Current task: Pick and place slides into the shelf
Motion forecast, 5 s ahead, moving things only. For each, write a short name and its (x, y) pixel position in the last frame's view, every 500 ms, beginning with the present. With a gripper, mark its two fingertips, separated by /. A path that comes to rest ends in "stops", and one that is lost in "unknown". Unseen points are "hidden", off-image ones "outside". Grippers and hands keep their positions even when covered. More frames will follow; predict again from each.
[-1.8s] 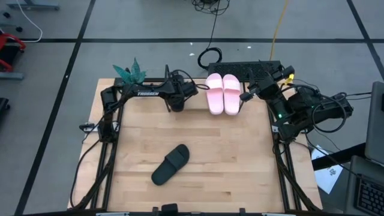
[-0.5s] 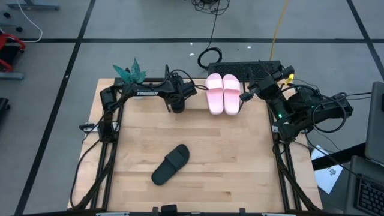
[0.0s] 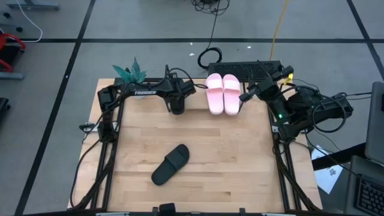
robot's left gripper: (175, 86)/(175, 88) (175, 85)/(176, 89) (176, 87)/(177, 91) (176, 89)/(177, 93) (176, 89)/(178, 93) (176, 87)/(178, 94) (176, 86)/(178, 95) (176, 86)/(178, 94) (176, 87)/(178, 96) (179, 93)/(181, 103) (145, 108)/(148, 119)
robot's right gripper: (247, 67)/(257, 61) (247, 67)/(257, 61) (247, 67)/(257, 61) (247, 67)/(257, 61) (247, 67)/(257, 61) (247, 67)/(257, 61) (246, 68)/(256, 61) (245, 68)/(255, 62) (245, 68)/(255, 62) (245, 68)/(256, 62) (210, 113)/(216, 104)

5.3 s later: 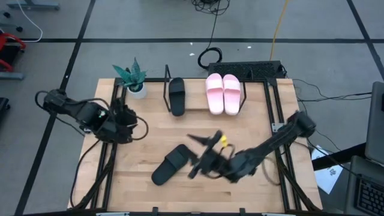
black slide sandal: (170, 164) (170, 164) (170, 164) (170, 164) (170, 164) (170, 164) (173, 163) (175, 161) stops
robot's left gripper: (134, 114)/(136, 125) (130, 114)/(131, 126) (131, 119)/(131, 130) (146, 152)/(140, 163) (164, 160)/(160, 169) (172, 158)/(169, 166) (177, 160)/(175, 163) (178, 158)/(178, 158) (178, 157)/(178, 158) (179, 154)/(178, 158) (180, 151)/(180, 153)
robot's right gripper: (181, 143)/(188, 134) (156, 156)/(162, 147) (153, 164)/(158, 155) (181, 124)/(189, 118) (187, 108)/(197, 103) (188, 109)/(197, 103) (188, 106)/(197, 101) (195, 96)/(205, 90) (196, 96)/(206, 90) (195, 98)/(205, 93) (195, 98)/(204, 93)

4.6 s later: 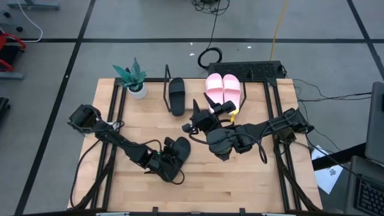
black slide sandal: (176, 159) (176, 160) (182, 135) (199, 103) (200, 96) (196, 94) stops
robot's left gripper: (180, 152)/(179, 157) (179, 152)/(179, 153) (184, 126)/(184, 126) (203, 91)/(203, 91) (200, 84)/(200, 84) (196, 85)/(196, 85) (195, 87)/(195, 87) (197, 85)/(197, 85) (196, 89)/(196, 89) stops
robot's right gripper: (195, 98)/(205, 93) (195, 98)/(204, 93) (220, 67)/(231, 63) (230, 53)/(242, 47) (230, 50)/(241, 44) (229, 51)/(240, 44) (229, 51)/(240, 44) (229, 51)/(240, 44) (229, 51)/(240, 44) (225, 52)/(236, 46) (225, 53)/(236, 46)

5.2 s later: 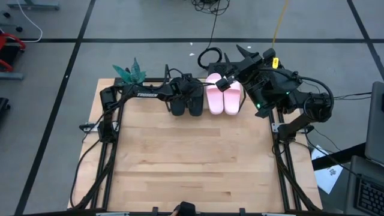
robot's left gripper: (196, 87)/(196, 90) (195, 85)/(196, 90) (195, 83)/(196, 90) (195, 82)/(197, 92) (197, 80)/(199, 90) (195, 84)/(196, 94) (193, 81)/(194, 91) (193, 81)/(195, 91) (194, 82)/(196, 92) (195, 89)/(197, 99) (175, 91)/(179, 104)
robot's right gripper: (225, 53)/(236, 46) (225, 53)/(236, 46) (225, 53)/(236, 46) (225, 53)/(236, 46) (225, 53)/(236, 46) (225, 53)/(236, 46) (225, 53)/(236, 46) (225, 53)/(236, 46) (225, 53)/(236, 46) (225, 53)/(236, 46) (234, 48)/(245, 42)

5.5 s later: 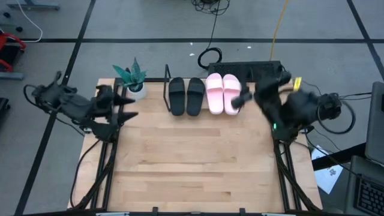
robot's left gripper: (137, 101)/(140, 112) (140, 134)/(143, 145) (145, 124)/(151, 134) (132, 98)/(136, 106) (135, 103)/(140, 111) (140, 105)/(145, 113) (144, 103)/(149, 113) (145, 107)/(149, 115) stops
robot's right gripper: (240, 70)/(251, 65) (231, 124)/(237, 117) (224, 112)/(228, 106) (252, 95)/(254, 89) (251, 108)/(254, 102) (251, 105)/(255, 100) (246, 115)/(248, 108) (249, 117)/(250, 110) (240, 123)/(240, 117) stops

